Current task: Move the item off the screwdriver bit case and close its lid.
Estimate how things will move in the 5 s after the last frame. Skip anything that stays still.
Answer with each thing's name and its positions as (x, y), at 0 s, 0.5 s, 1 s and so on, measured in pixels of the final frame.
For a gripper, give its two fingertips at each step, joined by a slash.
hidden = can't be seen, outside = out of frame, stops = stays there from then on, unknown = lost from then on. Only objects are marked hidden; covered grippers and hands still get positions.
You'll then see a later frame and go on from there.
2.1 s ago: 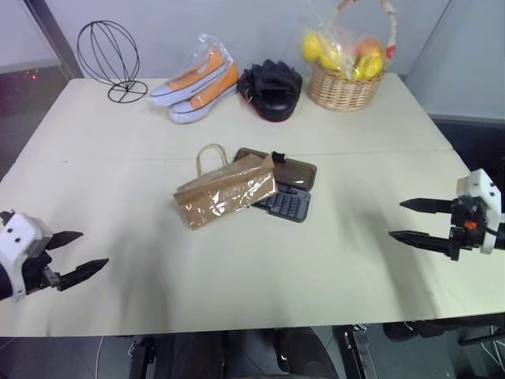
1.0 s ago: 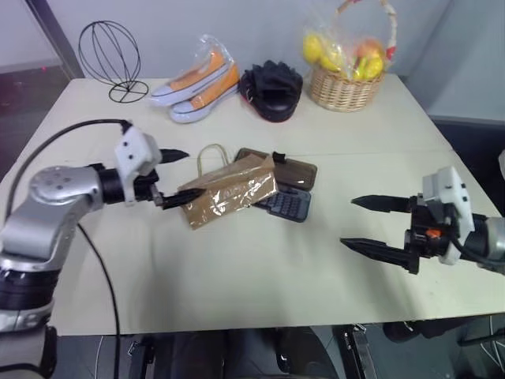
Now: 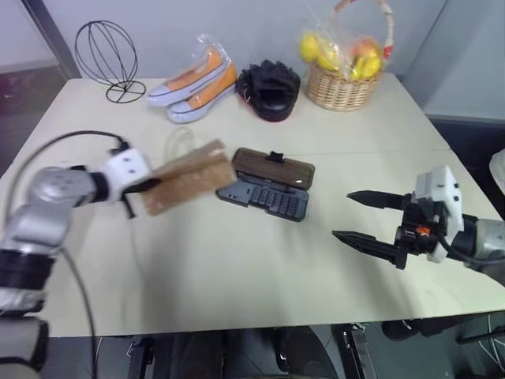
brown paper bag with handles: (186, 177) (93, 191) (91, 200) (82, 203) stops
screwdriver bit case: (268, 185) (268, 185) (265, 184) (259, 183) (261, 183) (255, 185) (254, 184) (250, 184) (244, 217) (242, 254) (242, 256)
left gripper: (159, 177)/(161, 182) (64, 196)/(68, 202) (86, 182)/(105, 206) (178, 189)/(184, 220) (185, 186)/(193, 216) (184, 182)/(192, 213) (182, 182)/(191, 212) (180, 183)/(189, 213) (177, 210)/(182, 242) (181, 245)/(183, 280) (194, 257)/(197, 282)
right gripper: (346, 195)/(331, 231) (339, 194)/(325, 229) (329, 178)/(315, 209) (304, 146)/(288, 169) (296, 157)/(288, 174) (293, 163)/(294, 172) (290, 166)/(288, 174) (290, 168)/(290, 174) (278, 187)/(279, 191) (266, 208)/(267, 211) (266, 210)/(267, 212)

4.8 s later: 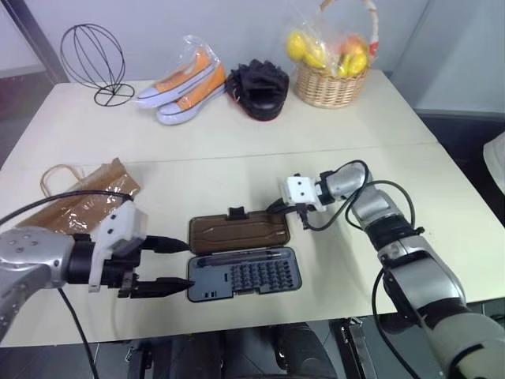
left gripper: (191, 248)/(195, 283) (199, 271)/(200, 280) (210, 278)/(210, 281) (215, 273)/(215, 276) (209, 278)/(209, 281) (210, 280)/(210, 283) (210, 281)/(210, 284) (212, 281)/(212, 284) (213, 280)/(213, 283) (204, 254)/(204, 258) (184, 195)/(184, 198)
right gripper: (266, 209)/(267, 212) (266, 210)/(267, 212) (264, 206)/(267, 217) (261, 198)/(267, 225) (258, 197)/(262, 227) (258, 212)/(261, 219) (258, 213)/(260, 216) (263, 208)/(264, 211) (268, 207)/(269, 210) (274, 208)/(274, 211) (273, 209)/(273, 212)

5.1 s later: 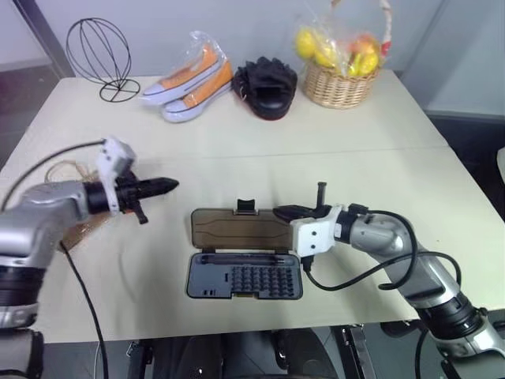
brown paper bag with handles: (87, 201) (89, 199) (92, 198) (95, 197) (95, 197) (99, 194) (92, 197) (92, 197) (94, 196) (92, 198) (87, 201)
screwdriver bit case: (245, 254) (248, 255) (251, 256) (255, 259) (259, 270) (261, 270) (257, 276) (257, 276) (256, 274) (255, 277) (252, 278)
left gripper: (179, 182)/(179, 185) (204, 199)/(204, 201) (224, 209)/(223, 211) (239, 220)/(238, 223) (230, 263)/(228, 266) (250, 230)/(249, 233) (253, 248)/(251, 250) (249, 246)/(247, 249) (252, 250)/(250, 253) (222, 231)/(221, 248) (178, 201)/(178, 238)
right gripper: (272, 209)/(273, 212) (289, 208)/(287, 222) (309, 207)/(304, 234) (335, 231)/(330, 271) (324, 310)/(324, 313) (319, 309)/(319, 312) (260, 301)/(261, 304) (265, 301)/(266, 305) (249, 294)/(250, 298) (292, 272)/(292, 292) (350, 239)/(350, 283)

